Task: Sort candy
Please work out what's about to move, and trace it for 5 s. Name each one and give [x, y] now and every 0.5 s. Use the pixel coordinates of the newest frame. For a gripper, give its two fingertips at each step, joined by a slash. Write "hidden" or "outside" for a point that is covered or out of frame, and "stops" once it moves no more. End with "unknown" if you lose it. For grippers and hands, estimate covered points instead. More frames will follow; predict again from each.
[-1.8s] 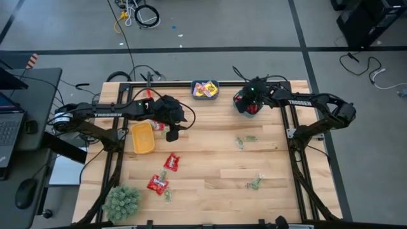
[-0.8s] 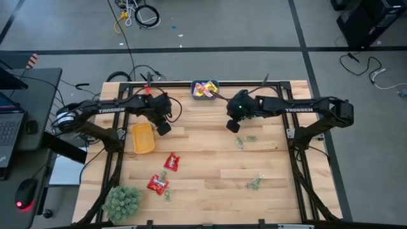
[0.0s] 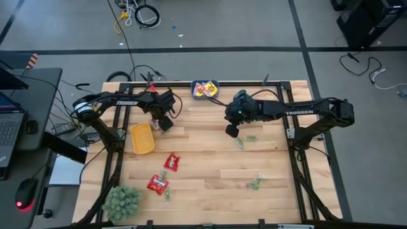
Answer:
red candy packet: [156, 123] [160, 121] [193, 121] [198, 127] [203, 134] [207, 138] [209, 134] [217, 115] [233, 104] [241, 101] [241, 101]
robot's left gripper: [160, 117]/[164, 122] [169, 118]/[169, 118] [198, 117]/[198, 117] [210, 130]/[210, 130] [208, 135]/[208, 135] [210, 134]/[210, 134] [213, 129]/[212, 131] [213, 111]/[211, 117] [208, 118]/[207, 121] [208, 125]/[208, 127] [206, 124]/[206, 126]
robot's right gripper: [225, 119]/[225, 119] [225, 120]/[225, 120] [231, 116]/[231, 116] [223, 125]/[224, 122] [216, 136]/[215, 127] [210, 137]/[210, 132] [212, 131]/[212, 131] [220, 115]/[220, 115] [240, 98]/[240, 98] [246, 105]/[247, 104] [241, 104]/[248, 99]

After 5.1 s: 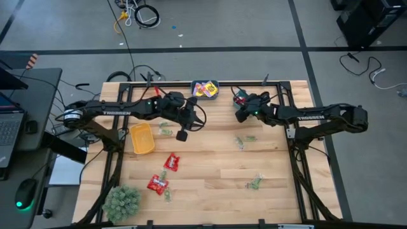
red candy packet: [172, 162] [172, 162] [172, 162] [172, 162] [172, 162] [172, 162] [176, 158] [194, 143] [204, 120] [213, 114] [221, 107]
robot's left gripper: [204, 124]/[203, 126] [195, 130]/[194, 130] [186, 136]/[186, 136] [172, 155]/[171, 157] [172, 154]/[172, 161] [173, 156]/[173, 163] [173, 158]/[173, 159] [195, 140]/[195, 140] [201, 120]/[201, 120] stops
robot's right gripper: [240, 103]/[248, 98] [244, 104]/[244, 104] [246, 104]/[246, 104] [236, 106]/[239, 102] [233, 113]/[237, 107] [233, 113]/[237, 107] [233, 113]/[237, 107] [226, 133]/[227, 126] [210, 131]/[213, 124] [209, 121]/[211, 117] [212, 118]/[212, 118]

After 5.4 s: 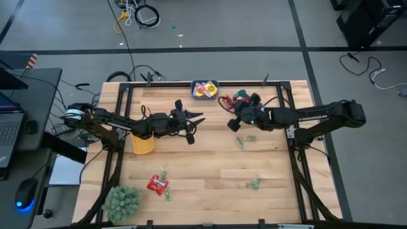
red candy packet: [228, 102] [239, 100] [244, 101] [245, 102] [249, 105] stops
red candy packet: [157, 184] [157, 184] [157, 184] [157, 184] [157, 184] [157, 184] [157, 185] [158, 185] [162, 179] [175, 165] [202, 135]
green wrapped candy: [163, 174] [163, 174] [163, 174] [163, 174] [163, 174] [163, 174] [163, 174] [163, 174] hidden hidden [169, 167]
robot's left gripper: [203, 114]/[205, 118] [206, 120]/[206, 120] [206, 122]/[206, 122] [202, 128]/[202, 129] [180, 150]/[180, 150] [159, 175]/[159, 177] [151, 180]/[152, 187] [149, 181]/[150, 189] [150, 180]/[150, 181] [164, 163]/[164, 163] [196, 133]/[196, 133]
robot's right gripper: [232, 105]/[232, 105] [246, 102]/[246, 102] [251, 109]/[251, 109] [249, 109]/[252, 104] [232, 123]/[232, 123] [224, 131]/[224, 131] [224, 131]/[224, 131] [224, 131]/[224, 131] [224, 131]/[224, 131] [223, 136]/[223, 136] [218, 132]/[219, 129]

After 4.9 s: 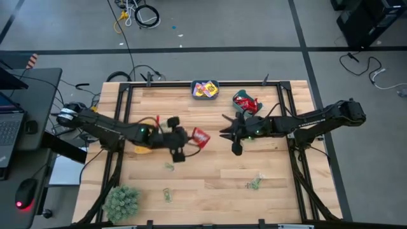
red candy packet: [200, 137] [208, 125] [210, 120] [212, 116] [220, 111] [230, 106] [239, 100] [241, 100] [240, 100] [239, 99] [237, 97]
robot's left gripper: [191, 138]/[191, 138] [199, 125]/[199, 125] [202, 125]/[202, 125] [200, 120]/[201, 122] [197, 116]/[198, 119] [195, 125]/[195, 125] [194, 126]/[194, 126] stops
robot's right gripper: [220, 135]/[220, 133] [215, 128]/[216, 123] [214, 125]/[215, 120] [216, 118]/[216, 118] [234, 102]/[234, 102] [243, 100]/[243, 100] [247, 102]/[247, 101] [244, 99]/[249, 95] [253, 117]/[253, 117] [259, 114]/[259, 114] [252, 98]/[252, 98]

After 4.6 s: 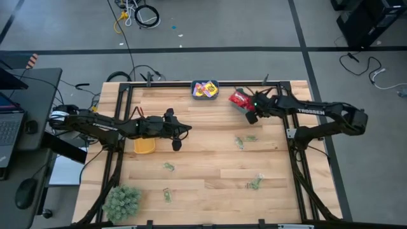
red candy packet: [249, 105] hidden [251, 104] [251, 103] [252, 103] [251, 103] [249, 100] [245, 96] [242, 93] stops
red candy packet: [239, 99] [236, 96] [239, 96] [241, 95] [243, 94] [243, 94] [240, 93] [237, 92] [233, 90] stops
teal container: [245, 102] [242, 99] [244, 99] [246, 99] [247, 99] [246, 99] [243, 98] [240, 96] [238, 94] stops
robot's right gripper: [258, 111]/[258, 111] [245, 96]/[245, 96] [235, 97]/[235, 97] [242, 97]/[242, 97] [242, 96]/[242, 96] [254, 100]/[254, 100] [251, 95]/[251, 95] [257, 103]/[257, 103] [252, 84]/[252, 84] [249, 103]/[249, 103] [250, 96]/[250, 96]

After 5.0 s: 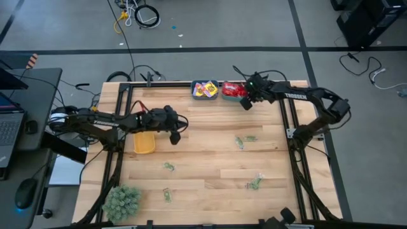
yellow container: [144, 138] [144, 138] [144, 138] [144, 138] [144, 138] [144, 138] [144, 138] [150, 131] [156, 122] [157, 121] [159, 121]
robot's left gripper: [187, 124]/[187, 124] [181, 126]/[181, 126] [169, 130]/[170, 134] [169, 128]/[170, 136] [172, 128]/[172, 129] [167, 130]/[167, 130] [145, 136]/[145, 136] [158, 119]/[158, 119] [173, 119]/[173, 119] [175, 116]/[176, 122] [185, 127]/[185, 133]
robot's right gripper: [250, 96]/[250, 96] [248, 89]/[249, 89] [246, 88]/[247, 87] [242, 93]/[243, 92] [241, 94]/[242, 94] [240, 96]/[240, 96] [238, 99]/[238, 98] [236, 99]/[236, 98] [236, 99]/[237, 98] [232, 108]/[234, 103] [221, 122]/[224, 113]

